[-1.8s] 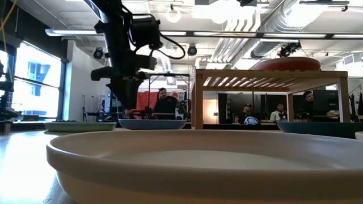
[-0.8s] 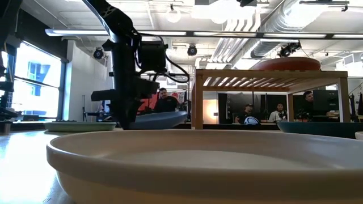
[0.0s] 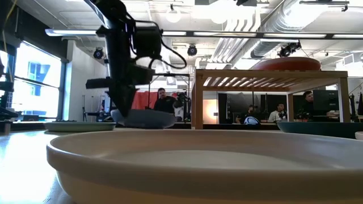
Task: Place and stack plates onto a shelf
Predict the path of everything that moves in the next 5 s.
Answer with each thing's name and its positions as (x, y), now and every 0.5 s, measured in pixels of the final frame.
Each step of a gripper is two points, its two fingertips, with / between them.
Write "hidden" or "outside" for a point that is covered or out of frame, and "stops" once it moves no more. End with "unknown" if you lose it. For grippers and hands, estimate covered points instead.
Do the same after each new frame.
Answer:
blue plate: (143, 119) (145, 80) (149, 64) (151, 54) (152, 54) (153, 53) (154, 53) (154, 53) (156, 51) (158, 48) (159, 48)
robot's left gripper: (127, 116)/(127, 116) (124, 79)/(124, 79) (115, 60)/(115, 60) (118, 58)/(118, 58) (119, 58)/(119, 58) (121, 57)/(121, 57) (121, 57)/(121, 57) (121, 57)/(121, 57) (122, 56)/(122, 56) (126, 54)/(126, 54) (127, 54)/(123, 56)
robot's right gripper: (234, 1)/(237, 5) (222, 6)/(225, 10) (203, 18)/(206, 22) (195, 35)/(198, 38) (189, 36)/(192, 39) (190, 41)/(193, 43) (190, 42)/(193, 44) (190, 42)/(193, 45) (187, 44)/(191, 47) (188, 47)/(189, 47) (189, 47)/(189, 47)

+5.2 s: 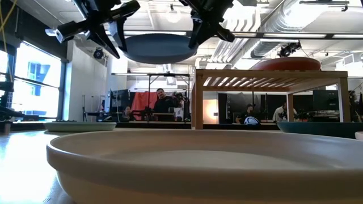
blue plate: (160, 48) (176, 49) (208, 36) (243, 37) (264, 46) (279, 54) (282, 58) stops
robot's right gripper: (191, 48)/(191, 48) (204, 51)/(204, 51) (232, 33)/(232, 33) (267, 31)/(267, 31) (290, 39)/(290, 39) (311, 47)/(311, 47) (312, 56)/(312, 56) stops

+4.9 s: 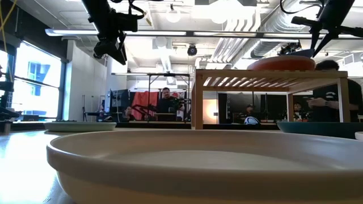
robot's right gripper: (310, 57)/(310, 57) (309, 59)/(309, 59) (310, 65)/(310, 65) (306, 60)/(314, 62) (304, 46)/(310, 49) (296, 2)/(299, 6) outside outside outside outside outside

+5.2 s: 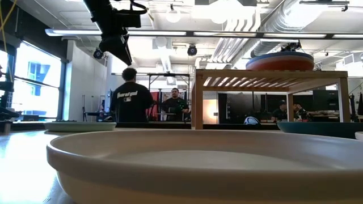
dark teal plate: (326, 130) (326, 130) (326, 130) (326, 130) (326, 130) (326, 130) (327, 130) (336, 126) (330, 105) (303, 73) (276, 41)
robot's right gripper: outside outside/(256, 7) (290, 61)/(296, 64) (304, 98)/(309, 97) (307, 115)/(312, 112) (314, 131)/(318, 127) (326, 132)/(326, 131) (336, 124)/(336, 124) (317, 89)/(317, 89) (273, 35)/(273, 35) outside

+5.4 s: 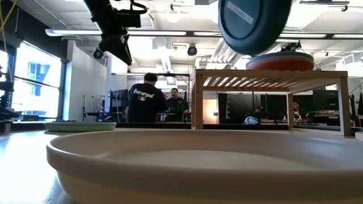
dark teal plate: (255, 16) (264, 14) (276, 28) (278, 46) (281, 53) (284, 56) (283, 57) stops
robot's left gripper: (132, 62)/(131, 64) (134, 60)/(134, 63) (134, 60)/(135, 62) (134, 60)/(135, 62) (134, 60)/(135, 62) (134, 60)/(135, 62) (134, 60)/(135, 62) (134, 60)/(135, 62) (134, 60)/(135, 62) (133, 60)/(135, 62) (112, 73)/(114, 73)
robot's right gripper: outside outside (274, 12)/(274, 12) (279, 40)/(279, 40) (277, 49)/(277, 49) (278, 51)/(278, 51) (276, 51)/(276, 50) (278, 60)/(280, 60) (276, 63)/(277, 63) (276, 62)/(278, 63) (279, 56)/(280, 56)

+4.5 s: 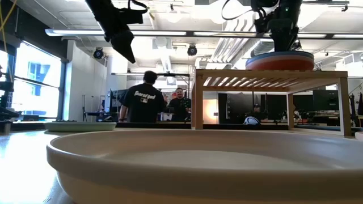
light green plate: (80, 126) (80, 126) (80, 126) (80, 126) (80, 126) (83, 124) (90, 120) (119, 89) (150, 69) (182, 52) (201, 41)
robot's left gripper: (133, 60)/(135, 62) (112, 73)/(114, 73) (97, 97)/(101, 97) (91, 115)/(95, 116) (89, 128)/(93, 130) (90, 129)/(90, 130) (95, 120)/(95, 120) (115, 88)/(115, 88) (143, 65)/(143, 65) (173, 55)/(173, 55) (180, 52)/(180, 52)
robot's right gripper: (276, 62)/(278, 63) (279, 56)/(280, 56) (277, 54)/(278, 55) (277, 54)/(279, 55) (277, 54)/(279, 55) (277, 54)/(279, 55) (277, 54)/(279, 55) (268, 51)/(271, 52) (248, 6)/(251, 9) (251, 11)/(254, 13) (237, 23)/(241, 25)

